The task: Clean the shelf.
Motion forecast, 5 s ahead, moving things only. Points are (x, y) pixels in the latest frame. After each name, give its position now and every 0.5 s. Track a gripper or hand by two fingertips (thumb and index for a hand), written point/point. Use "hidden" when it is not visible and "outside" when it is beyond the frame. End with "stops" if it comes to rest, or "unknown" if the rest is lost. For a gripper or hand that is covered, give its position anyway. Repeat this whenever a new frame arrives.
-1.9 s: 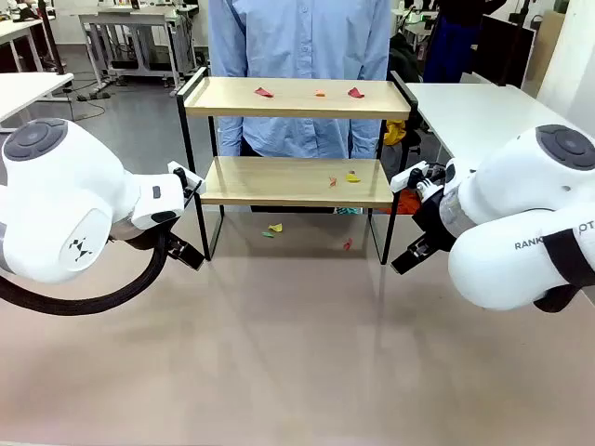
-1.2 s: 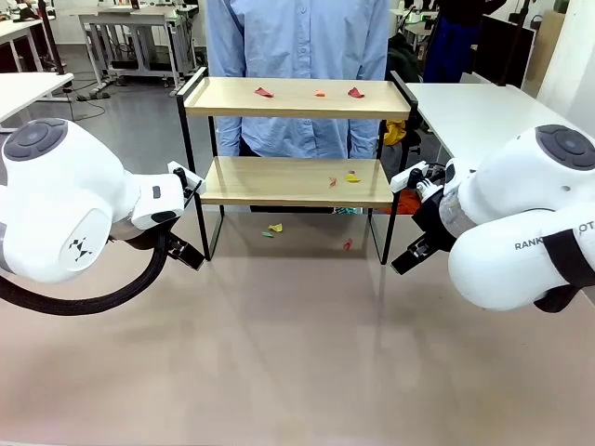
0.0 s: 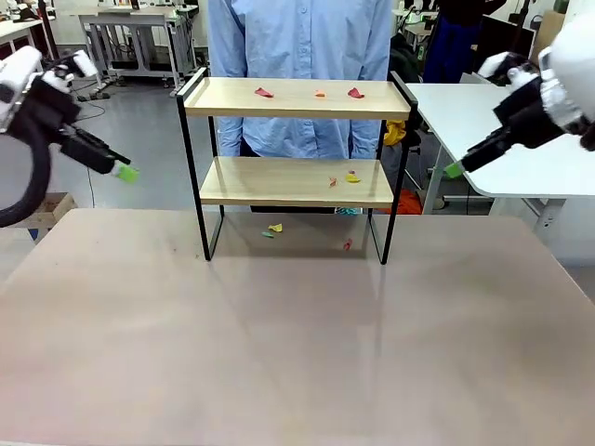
turquoise microfiber duster: (348, 213) (348, 213) (348, 213) (348, 213) (348, 213) (348, 213) (348, 213) (348, 213) (350, 212) (409, 139) (452, 107)
robot's left gripper: (141, 180)/(132, 166) (114, 203)/(122, 177) (117, 205)/(124, 180) (108, 202)/(118, 183) (101, 202)/(119, 182) (96, 204)/(117, 180) (99, 206)/(118, 180) stops
robot's right gripper: (467, 158)/(444, 172) (481, 174)/(474, 194) (476, 167)/(469, 187) (479, 160)/(479, 175) (487, 167)/(492, 182) (497, 171)/(503, 186) stops

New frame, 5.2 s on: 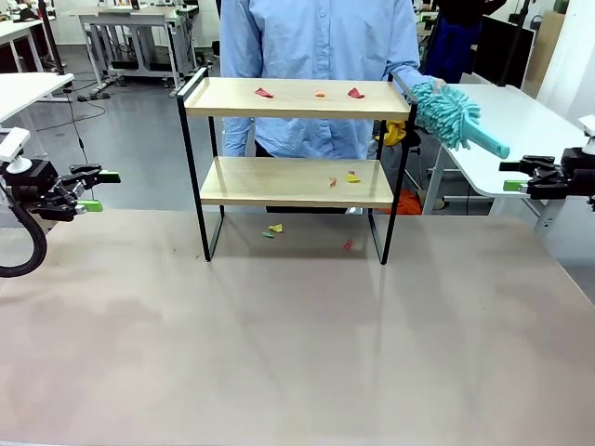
turquoise microfiber duster: (455, 119) (460, 124) (456, 127) (450, 129) (448, 126) (446, 126) stops
hand on the right: (435, 91)/(444, 102) (439, 96)/(449, 107) (435, 99)/(444, 109) (428, 100)/(438, 108) (425, 97)/(436, 106) stops
robot's right gripper: (499, 168)/(504, 183) (499, 168)/(504, 183) (500, 167)/(505, 183) (559, 109)/(549, 124) (565, 104)/(537, 117) (568, 104)/(539, 117) (573, 96)/(533, 105) (536, 100)/(491, 108) (500, 133)/(458, 142) (474, 162)/(451, 167) (476, 161)/(454, 166)

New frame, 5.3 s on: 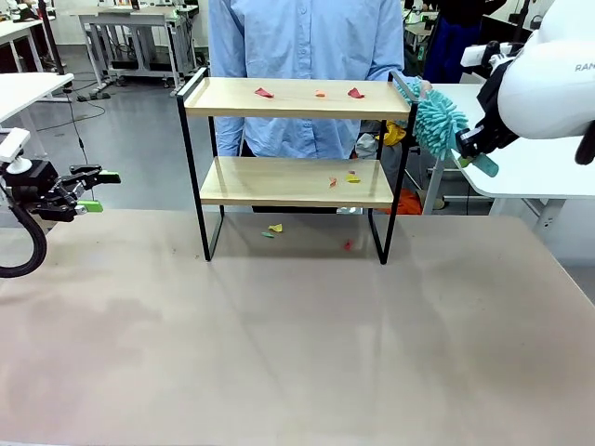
turquoise microfiber duster: (444, 126) (450, 125) (452, 125) (462, 130) (491, 141) (516, 163) (518, 237) (484, 297) (472, 307) stops
hand on the right: (422, 97)/(432, 106) (439, 80)/(454, 86) (450, 71)/(468, 74) outside outside outside outside outside outside outside outside
robot's right gripper: (471, 162)/(461, 164) (486, 159)/(480, 160) (483, 161)/(477, 162) (483, 161)/(477, 162) (500, 160)/(494, 161) outside/(593, 176) outside (589, 265)/(593, 271) (576, 273)/(580, 279) stops

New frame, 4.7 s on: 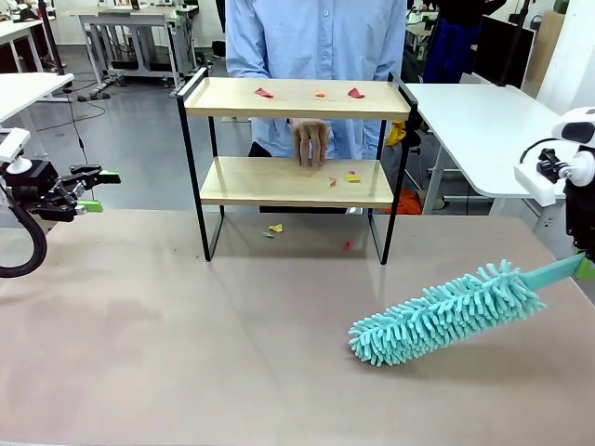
turquoise microfiber duster: (473, 307) (473, 307) (473, 307) (440, 276) (370, 213) (350, 209) (310, 191) (283, 178) (264, 172) (245, 167) (235, 169)
hand on the left: (325, 151)/(322, 164) (325, 151)/(322, 164) (325, 151)/(322, 164) (323, 151)/(321, 164) (309, 122)/(303, 129) (265, 154)/(259, 164) outside outside outside outside outside
robot's right gripper: (577, 272)/(581, 278) (577, 272)/(581, 278) (577, 272)/(581, 278) (554, 253)/(558, 259) (470, 224)/(468, 230) (454, 226)/(451, 232) (381, 221)/(375, 226) (336, 219)/(330, 223) (291, 213)/(284, 215) (246, 198)/(239, 198) (228, 206)/(222, 206)

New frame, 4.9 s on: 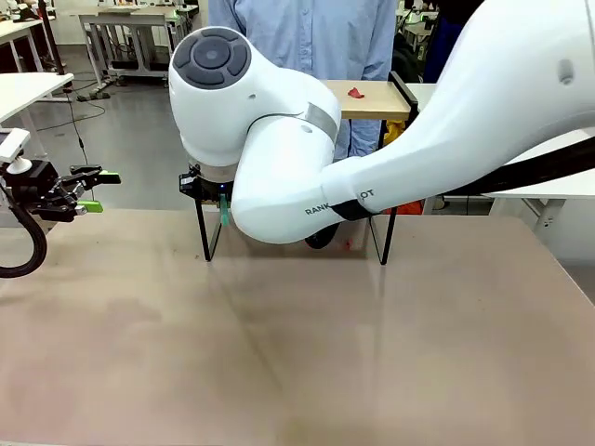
turquoise microfiber duster: (233, 169) (243, 169) (252, 168) (304, 166) (351, 169) (382, 167) (377, 163) (340, 180) (357, 250) (448, 310) (489, 330)
robot's right gripper: (227, 204)/(220, 204) (229, 209)/(222, 209) (239, 206)/(233, 206) (308, 199)/(301, 198) (365, 212)/(358, 211) (402, 207)/(395, 207) (396, 207)/(389, 207) (375, 205)/(368, 206) (437, 261)/(433, 264) (566, 302)/(565, 308) outside

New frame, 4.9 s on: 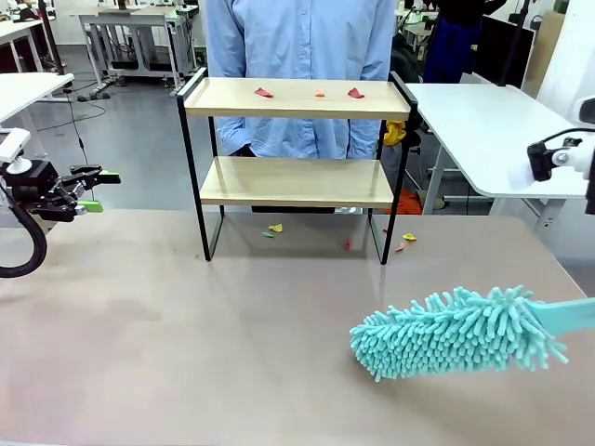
turquoise microfiber duster: (490, 331) (486, 329) (486, 329) (486, 329) (486, 329) (465, 312) (387, 234) (300, 152) (227, 89) (197, 64) (196, 65)
hand on the right: outside outside (325, 71)/(330, 78) (326, 74)/(331, 81) (326, 76)/(332, 83) (326, 76)/(332, 83) (338, 36)/(341, 34) outside outside outside outside
robot's right gripper: outside outside outside outside outside outside (517, 248)/(514, 253) (304, 138)/(291, 134) (209, 87)/(196, 80) (204, 89)/(190, 83) (185, 68)/(174, 63)

